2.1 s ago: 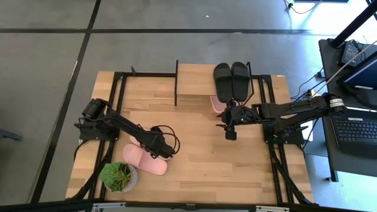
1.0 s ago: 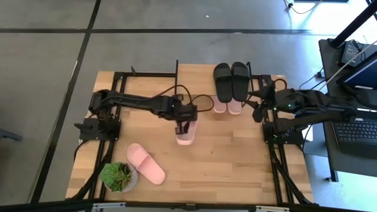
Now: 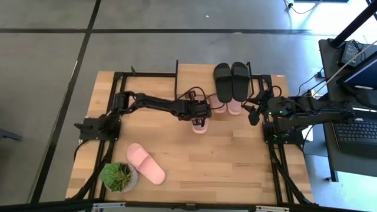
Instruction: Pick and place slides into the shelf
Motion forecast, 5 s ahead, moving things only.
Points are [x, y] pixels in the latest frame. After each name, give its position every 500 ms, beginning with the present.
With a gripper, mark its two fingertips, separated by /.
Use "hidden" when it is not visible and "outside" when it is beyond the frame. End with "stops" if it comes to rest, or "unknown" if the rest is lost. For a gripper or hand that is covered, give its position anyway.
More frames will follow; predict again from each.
robot's left gripper: [199, 104]/[199, 104] [201, 104]/[201, 104] [201, 104]/[201, 104] [202, 105]/[203, 108] [202, 105]/[205, 110] [205, 115]/[207, 121] [197, 111]/[197, 118] [171, 111]/[172, 117] [159, 109]/[159, 114] [157, 104]/[158, 109] [157, 104]/[158, 108]
robot's right gripper: [242, 106]/[246, 100] [242, 106]/[246, 100] [242, 106]/[246, 100] [242, 106]/[246, 100] [242, 106]/[246, 100] [241, 107]/[245, 101] [229, 115]/[231, 108] [214, 124]/[216, 116] [204, 130]/[205, 120] [206, 140]/[206, 131] [206, 141]/[207, 134]

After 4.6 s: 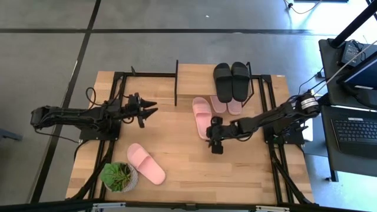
pink slide: [203, 118] [203, 118] [203, 118] [203, 118] [203, 118] [203, 118] [204, 117] [203, 111] [202, 105] [201, 99] [201, 97]
robot's right gripper: [206, 141]/[206, 132] [206, 141]/[207, 133] [206, 139]/[207, 132] [206, 139]/[207, 132] [206, 140]/[207, 133] [206, 140]/[206, 133] [205, 137]/[205, 136] [200, 128]/[200, 127] [201, 116]/[201, 115] [199, 115]/[199, 114] [201, 113]/[201, 112]

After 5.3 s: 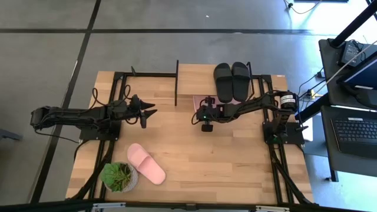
robot's left gripper: [156, 105]/[158, 110] [156, 105]/[158, 110] [156, 106]/[158, 110] [157, 102]/[158, 107] [166, 105]/[167, 110] [184, 124]/[185, 128] [189, 128]/[191, 133] [184, 133]/[186, 141] [163, 149]/[168, 156] [146, 159]/[152, 164] [138, 156]/[143, 161]
robot's right gripper: [201, 114]/[201, 113] [200, 117]/[201, 112] [194, 120]/[194, 114] [200, 120]/[200, 113] [215, 122]/[215, 115] [218, 126]/[218, 119] [219, 127]/[218, 120] [219, 127]/[218, 120] [218, 125]/[218, 118] [215, 126]/[214, 120] [212, 125]/[212, 119]

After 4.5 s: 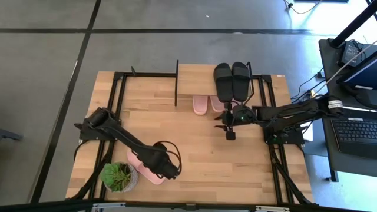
pink slide: [146, 163] [146, 163] [145, 164] [145, 164] [150, 165] [166, 147] [179, 126] [183, 119] [185, 119] stops
robot's left gripper: [146, 159]/[152, 164] [138, 156]/[143, 161] [136, 155]/[142, 160] [139, 155]/[145, 160] [143, 157]/[143, 157] [167, 138]/[167, 138] [183, 117]/[183, 117] [184, 111]/[184, 111] [183, 111]/[183, 111] [189, 110]/[190, 112] [188, 109]/[189, 112]
robot's right gripper: [215, 126]/[214, 120] [212, 125]/[212, 119] [212, 125]/[212, 119] [212, 125]/[212, 119] [212, 125]/[212, 119] [213, 125]/[213, 119] [220, 112]/[222, 106] stops

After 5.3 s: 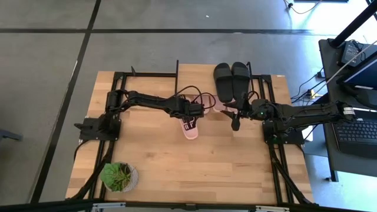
pink slide: [187, 118] [187, 118] [187, 118] [187, 118] [188, 118] [188, 118] [188, 116] [187, 113] [186, 108] [186, 104] [186, 104]
robot's left gripper: [188, 109]/[190, 115] [188, 109]/[191, 117] [195, 127]/[197, 135] [194, 135]/[196, 142] [195, 133]/[197, 141] [193, 134]/[194, 139] [193, 135]/[193, 135] [191, 129]/[191, 129] [190, 119]/[190, 119] [189, 112]/[189, 112] [189, 112]/[189, 115]

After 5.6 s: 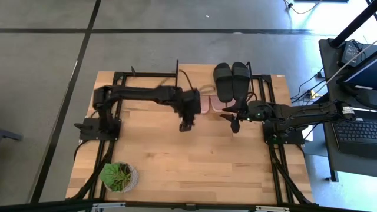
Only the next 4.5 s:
pink slide: [186, 104] [186, 104] [186, 104] [186, 104] [186, 104] [186, 103] [185, 101] [185, 99] stops
robot's left gripper: [195, 120]/[195, 125] [192, 103]/[192, 108] [188, 121]/[187, 126] [189, 125]/[189, 130] [191, 123]/[192, 128] [190, 123]/[190, 128] [189, 123]/[190, 128] [188, 116]/[189, 121] [187, 114]/[189, 120] [190, 116]/[190, 121]

